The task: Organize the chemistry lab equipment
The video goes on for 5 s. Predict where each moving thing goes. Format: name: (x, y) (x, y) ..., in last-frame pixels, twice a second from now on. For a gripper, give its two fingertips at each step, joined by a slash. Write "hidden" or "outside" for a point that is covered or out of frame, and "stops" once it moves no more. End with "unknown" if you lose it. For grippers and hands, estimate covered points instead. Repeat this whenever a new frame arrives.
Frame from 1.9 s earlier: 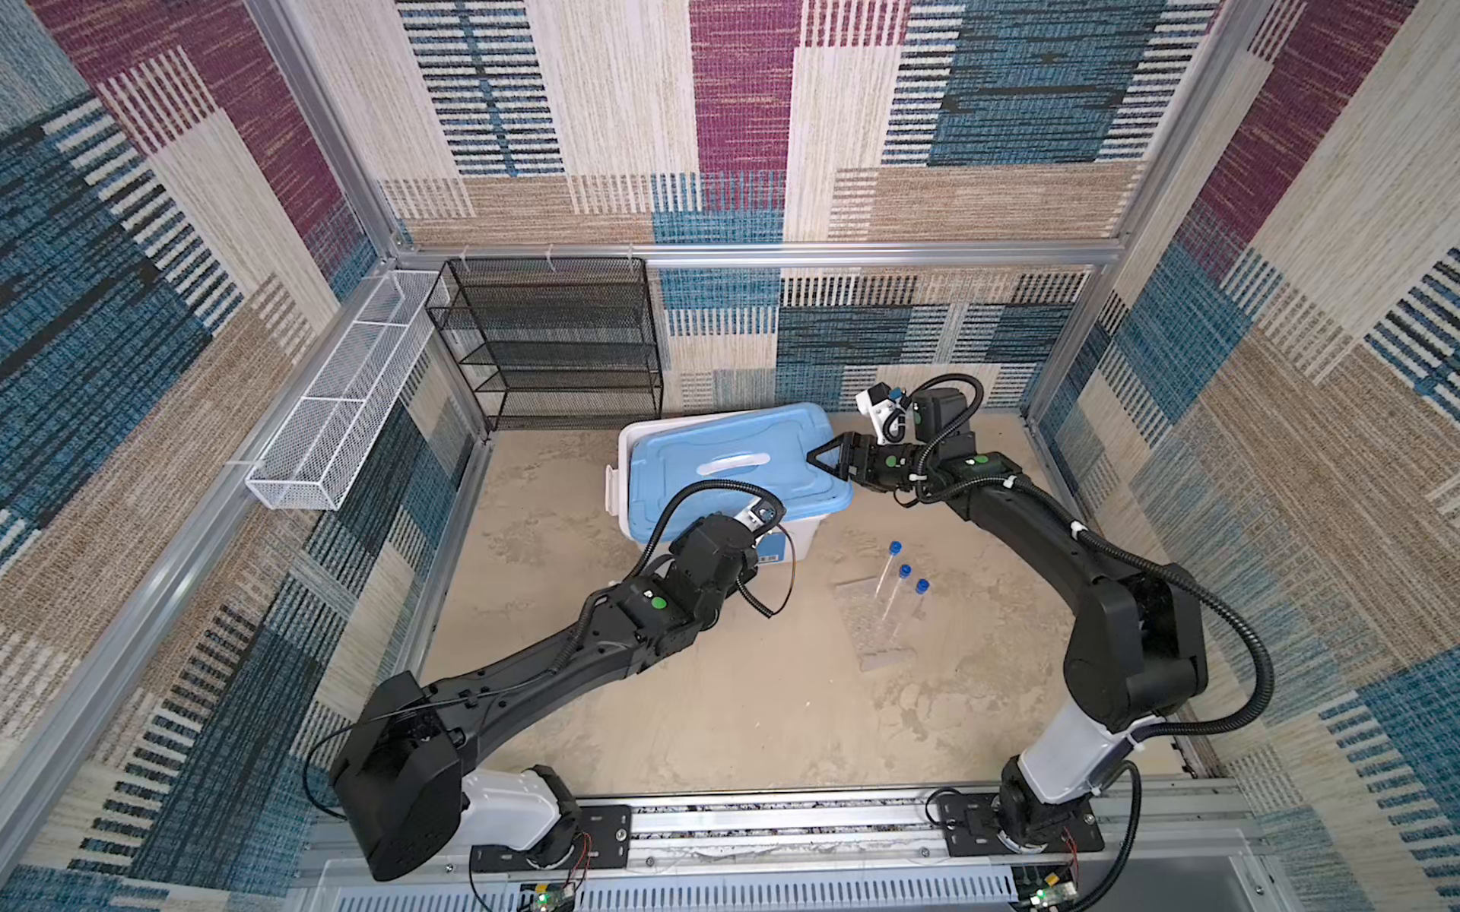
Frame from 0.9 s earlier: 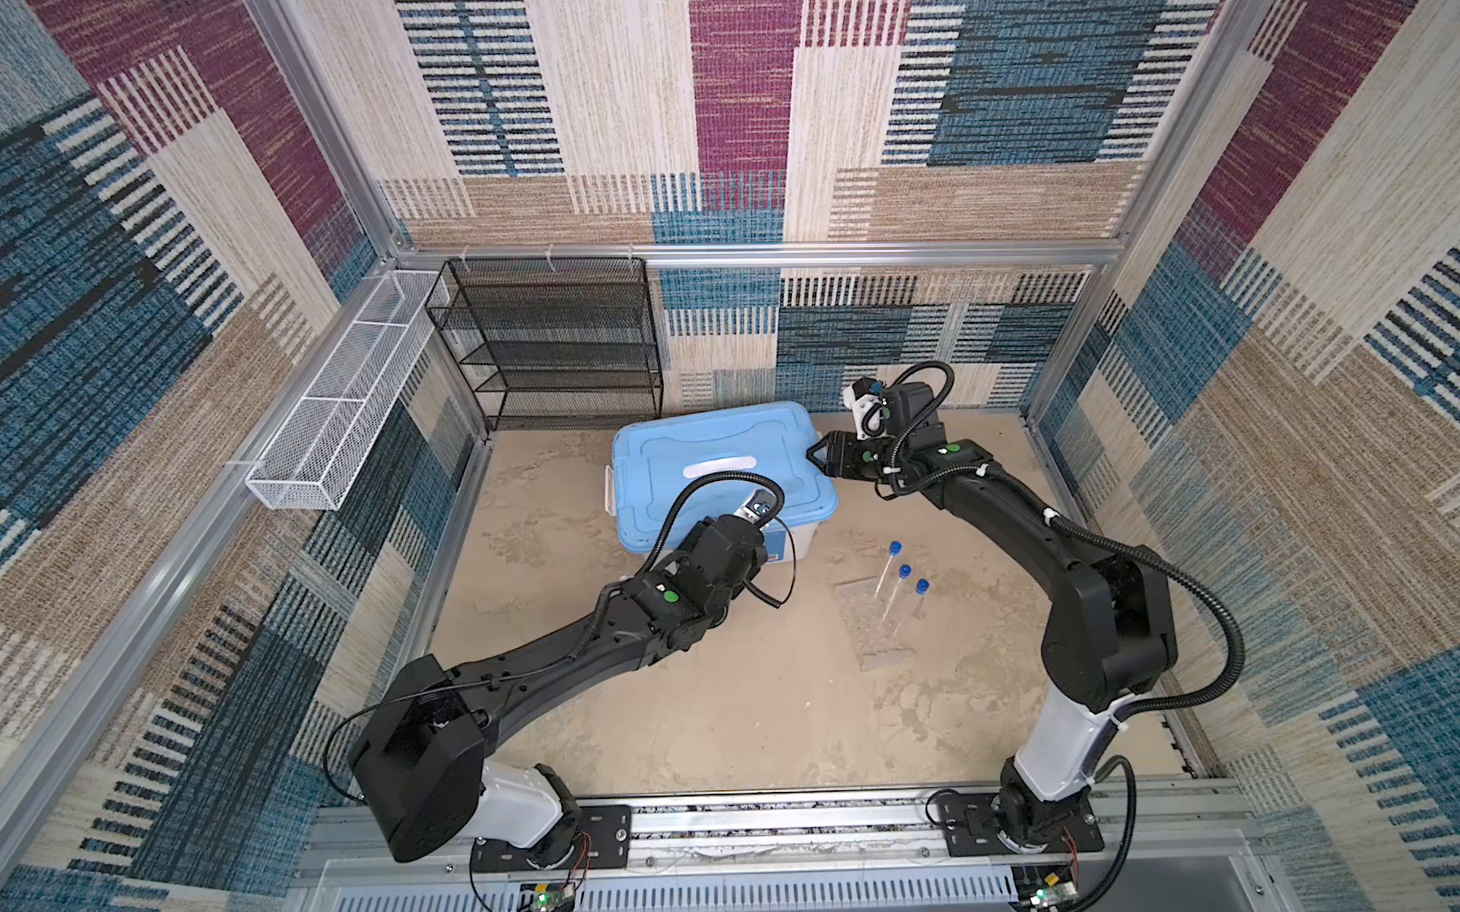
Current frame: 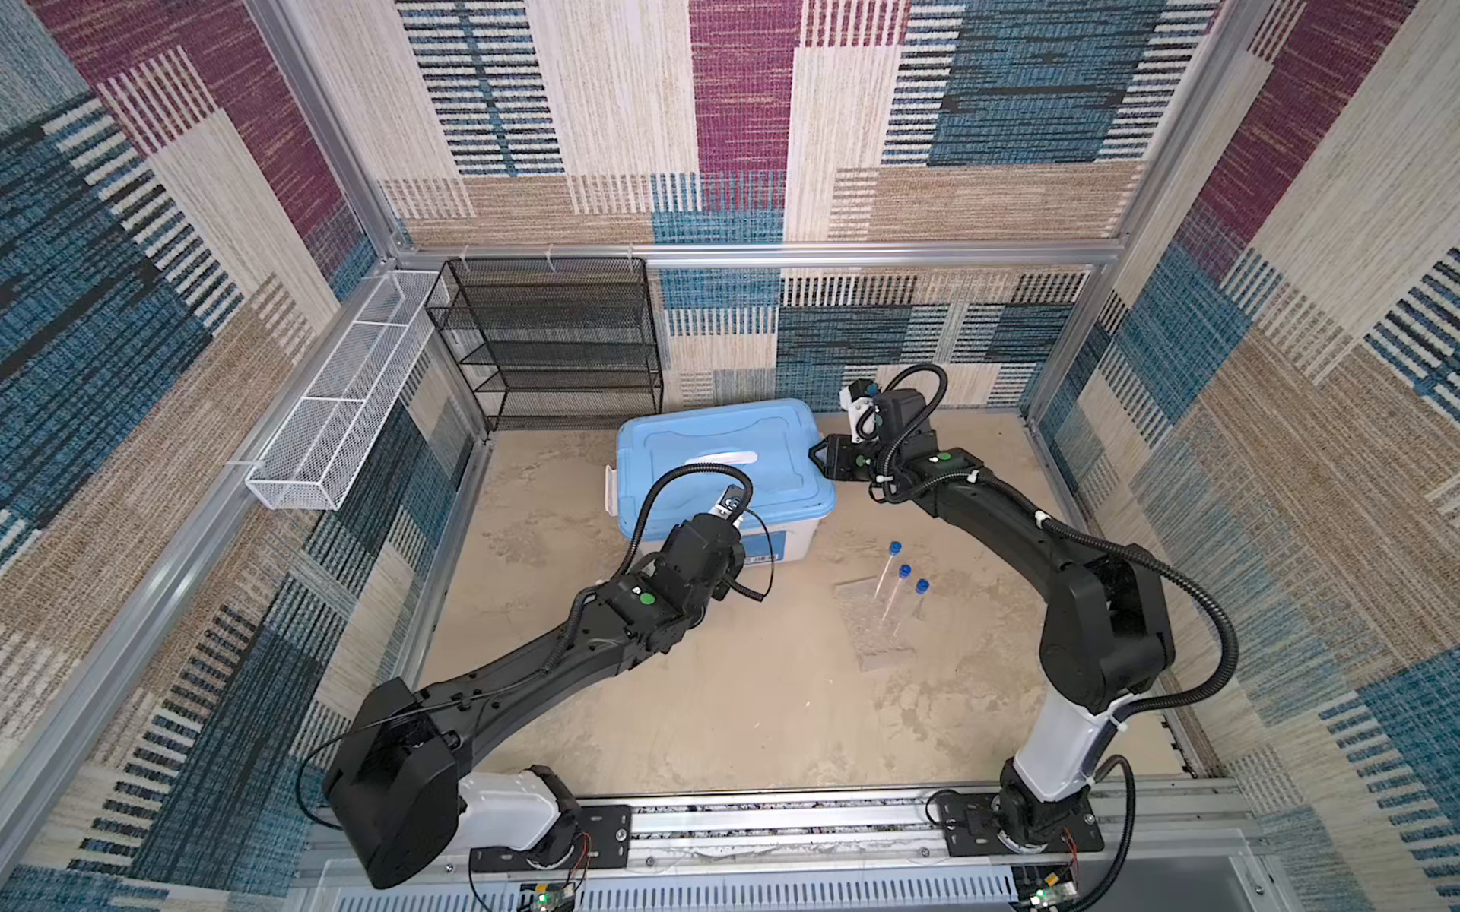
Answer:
robot's left gripper: (699, 526)/(724, 540) (681, 491)/(709, 499) (618, 486)/(657, 487) (597, 494)/(640, 492) (581, 498)/(628, 494) (579, 497)/(625, 492) (579, 495)/(626, 490) (569, 493)/(617, 481) (556, 512)/(605, 491) stops
robot's right gripper: (810, 455)/(829, 456) (807, 456)/(829, 457) (825, 454)/(846, 457) (835, 478)/(853, 481) (828, 466)/(846, 469) (831, 461)/(848, 464) (842, 473)/(863, 477) (826, 444)/(853, 446) (820, 459)/(847, 461) (807, 459)/(835, 459) (810, 448)/(842, 448)

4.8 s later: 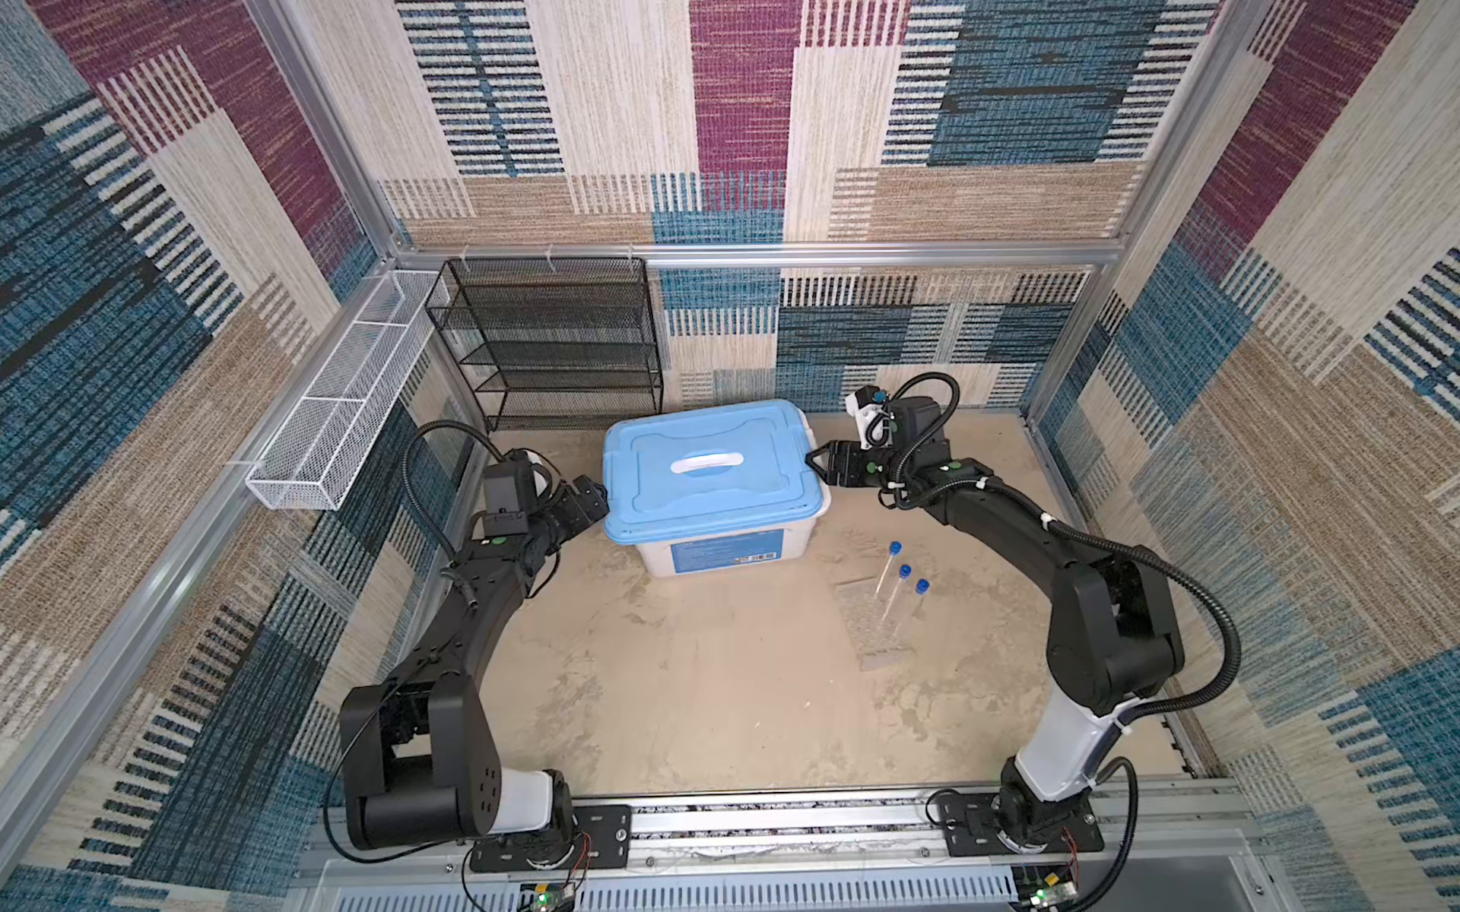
robot's left gripper: (561, 520)/(603, 491) (555, 512)/(600, 482) (563, 509)/(606, 480) (577, 505)/(607, 483) (568, 504)/(600, 482) (575, 500)/(615, 475) (598, 498)/(641, 479) (605, 493)/(649, 475) (595, 508)/(634, 490) stops
robot's right gripper: (807, 458)/(836, 459) (819, 449)/(851, 451) (813, 460)/(844, 463) (807, 458)/(837, 461) (830, 482)/(859, 487) (816, 438)/(852, 441) (803, 459)/(841, 461) (806, 460)/(844, 462) (813, 439)/(847, 440) (796, 459)/(820, 460) (787, 458)/(810, 459)

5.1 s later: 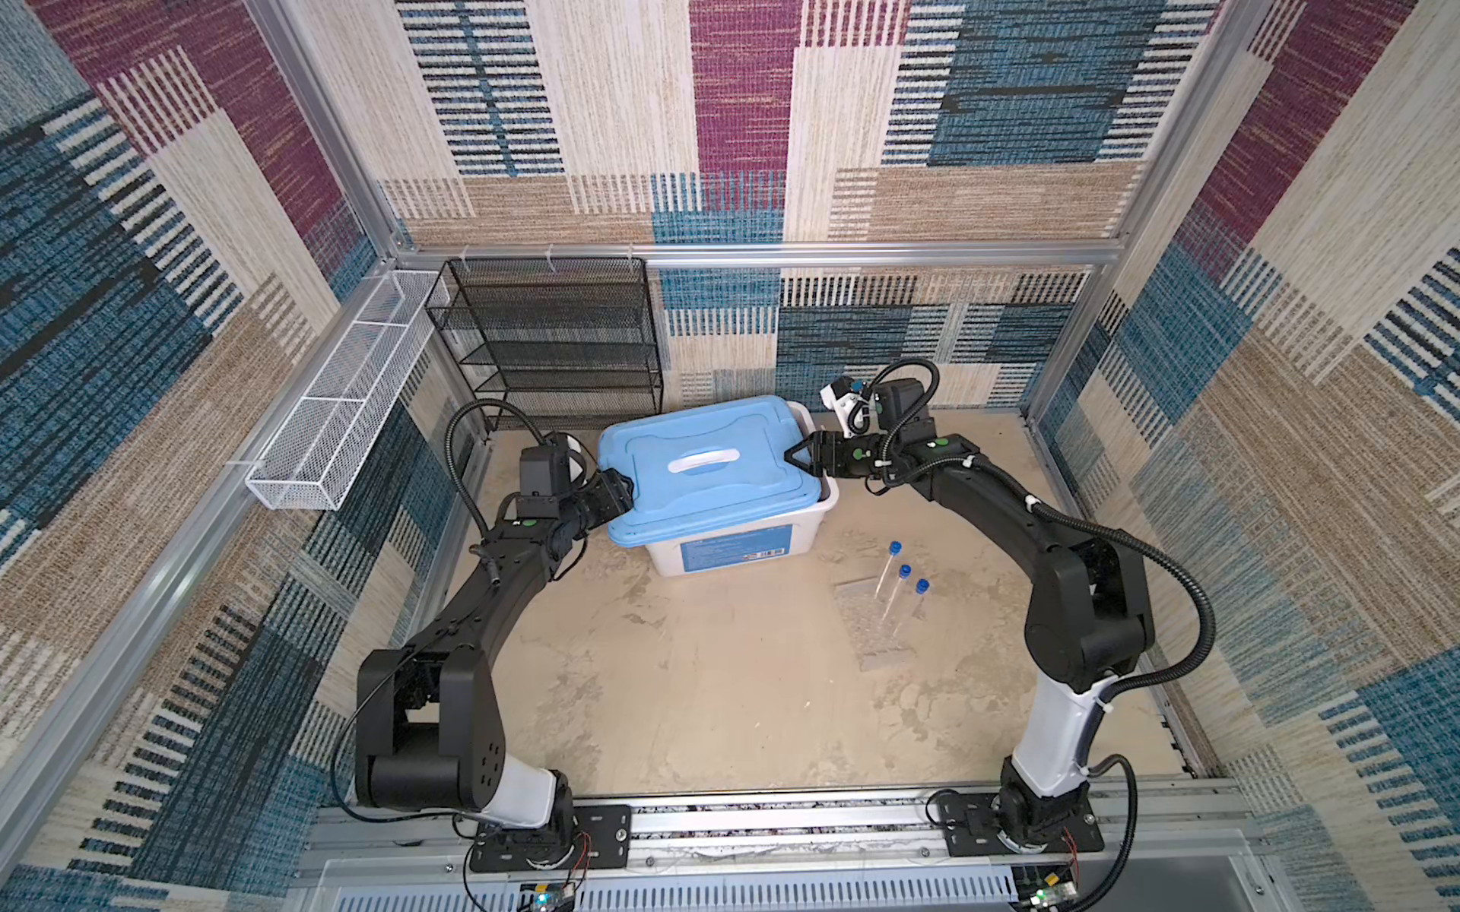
blue lid with white handle: (707, 465) (707, 465) (711, 460) (719, 458) (723, 462) (731, 463) (735, 467) stops
robot's left gripper: (600, 501)/(631, 485) (614, 505)/(637, 487) (610, 498)/(632, 482) (624, 494)/(648, 478) (629, 499)/(659, 482) (635, 498)/(670, 483) (634, 503)/(675, 489) (596, 492)/(644, 470) (625, 505)/(663, 481) (635, 487)/(670, 472) (641, 482)/(670, 476)
robot's right gripper: (787, 456)/(811, 458) (788, 454)/(811, 457) (790, 449)/(811, 452) (799, 445)/(822, 448) (803, 450)/(829, 452) (810, 454)/(837, 455) stops

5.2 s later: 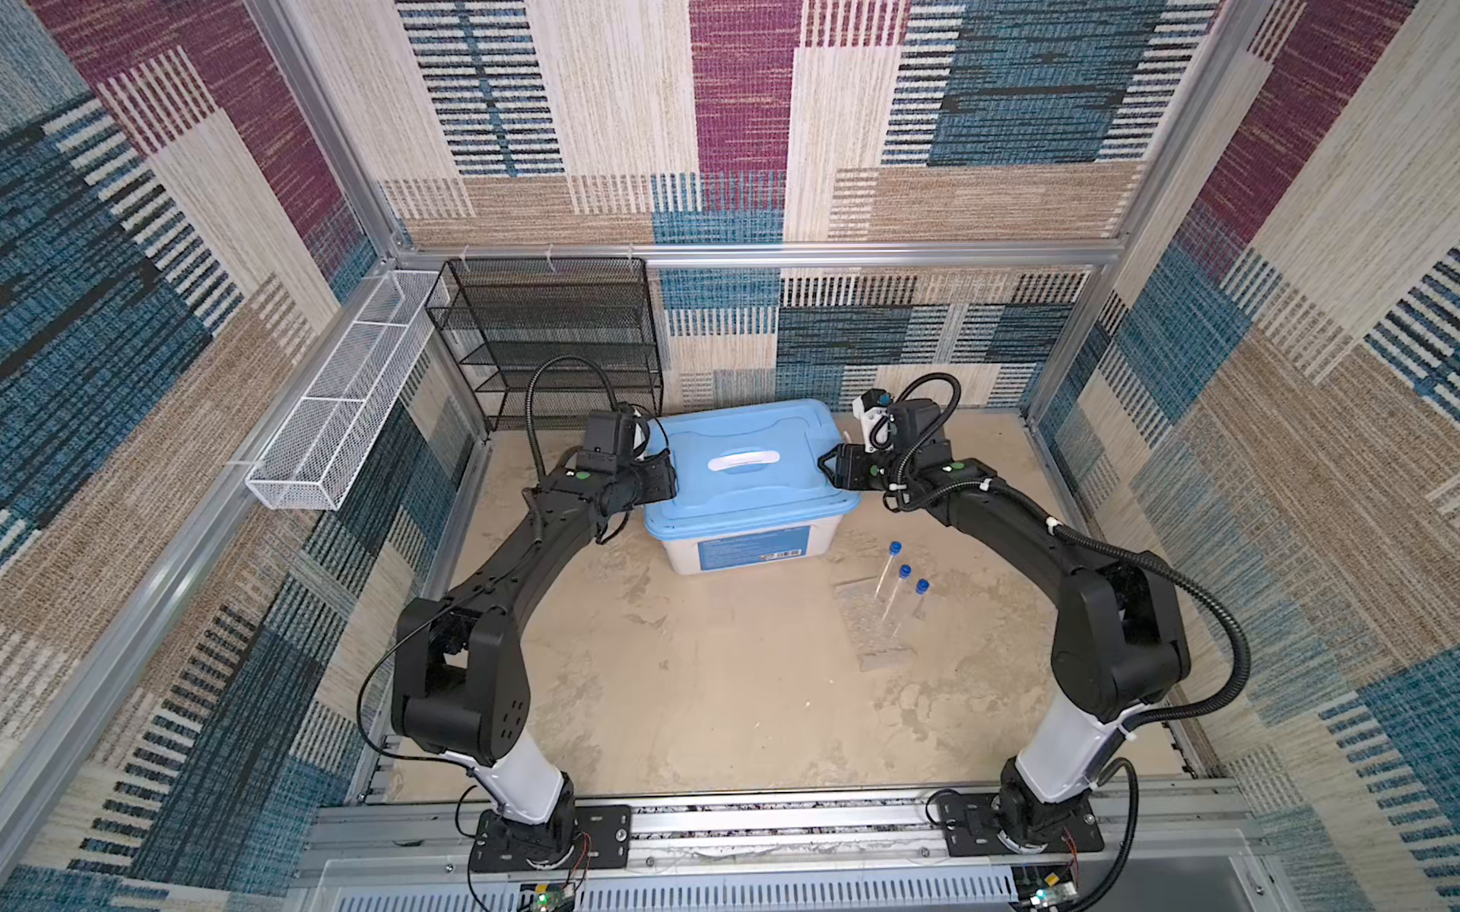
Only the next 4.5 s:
robot's left gripper: (641, 482)/(675, 476) (642, 483)/(676, 477) (642, 483)/(676, 477) (642, 482)/(675, 476) (646, 478)/(679, 473) (644, 474)/(679, 468) (627, 475)/(675, 465) (575, 494)/(634, 480) (544, 546)/(604, 537) (541, 559)/(596, 553)
robot's right gripper: (819, 461)/(845, 462) (829, 445)/(864, 445) (819, 464)/(860, 467) (817, 467)/(850, 466) (813, 464)/(842, 463) (811, 459)/(844, 457) (807, 461)/(852, 458) (879, 439)/(935, 441) (955, 510)/(1011, 522) (952, 522)/(1010, 528)

